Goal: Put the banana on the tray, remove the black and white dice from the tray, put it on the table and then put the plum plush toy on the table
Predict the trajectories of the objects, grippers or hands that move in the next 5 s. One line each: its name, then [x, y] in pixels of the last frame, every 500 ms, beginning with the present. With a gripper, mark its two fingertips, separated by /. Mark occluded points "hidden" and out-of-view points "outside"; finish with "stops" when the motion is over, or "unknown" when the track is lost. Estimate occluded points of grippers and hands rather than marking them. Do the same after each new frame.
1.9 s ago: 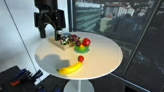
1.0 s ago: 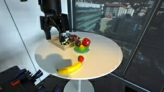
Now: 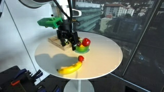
yellow banana: [70, 69] [70, 69] [70, 69] [70, 69] [70, 69] [70, 69] [70, 69] [69, 68] [67, 66] [64, 57] [61, 49]
gripper: [74, 50]/[64, 47] [74, 51]/[64, 47] [73, 55]/[64, 51] [72, 62]/[64, 57] [72, 68]/[66, 61] [75, 70]/[69, 63] [75, 72]/[69, 66] [73, 72]/[71, 68] [72, 70]/[69, 67] [71, 61]/[68, 58] [68, 48]/[64, 47]

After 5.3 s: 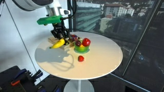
yellow banana: [58, 44] [59, 43] [59, 42] [59, 39] [60, 37] [60, 36] [59, 34] [58, 35] [57, 38] [57, 39] [57, 39]
gripper: [66, 43]/[62, 43] [66, 41]/[62, 42] [66, 42]/[62, 42] [66, 38]/[62, 39] [65, 35]/[61, 36] [65, 35]/[61, 36] [63, 33]/[60, 34] [62, 34]/[59, 35] [63, 35]/[57, 35] [64, 34]/[56, 35] [66, 35]/[58, 35]

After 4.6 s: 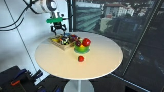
gripper: [64, 34]/[57, 35] [66, 35]/[59, 35] [65, 35]/[59, 35] [65, 36]/[59, 34] [65, 36]/[59, 35] [65, 38]/[60, 37] [65, 39]/[60, 38] [65, 40]/[61, 38] [66, 41]/[61, 39] [65, 41]/[62, 40] [64, 40]/[62, 40]

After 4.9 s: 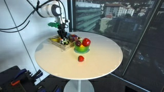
black and white dice: [64, 41] [63, 38] [60, 37] [56, 39] [52, 41] [48, 43] [48, 45] [47, 47] [47, 48] stops
gripper: [64, 40]/[62, 40] [63, 37]/[61, 37] [60, 36]/[58, 36] [55, 37]/[53, 37] [51, 39]/[49, 39] [48, 42]/[46, 42] [47, 44]/[45, 44] [50, 44]/[42, 44] [51, 43]/[41, 43] [56, 41]/[47, 40] [62, 38]/[54, 37]

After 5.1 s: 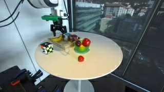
dark purple plum: [78, 43] [78, 43] [78, 43] [78, 43] [78, 43] [78, 43] [77, 43] [76, 42] [72, 42] [69, 44] [68, 48]
gripper: [63, 38]/[55, 36] [69, 37]/[63, 35] [74, 38]/[68, 36] [78, 40]/[72, 37] [80, 42]/[74, 40] [81, 44]/[76, 42] [80, 44]/[76, 42] [78, 42]/[74, 41] [74, 40]/[70, 39] [71, 44]/[66, 43] [70, 49]/[66, 48]

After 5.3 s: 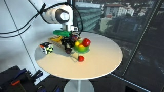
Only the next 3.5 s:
gripper: [71, 51]/[66, 50] [72, 51]/[64, 49] [72, 50]/[64, 48] [71, 47]/[63, 45] [70, 43]/[61, 42] [65, 39]/[56, 38] [61, 34]/[52, 33] [62, 31]/[53, 30]

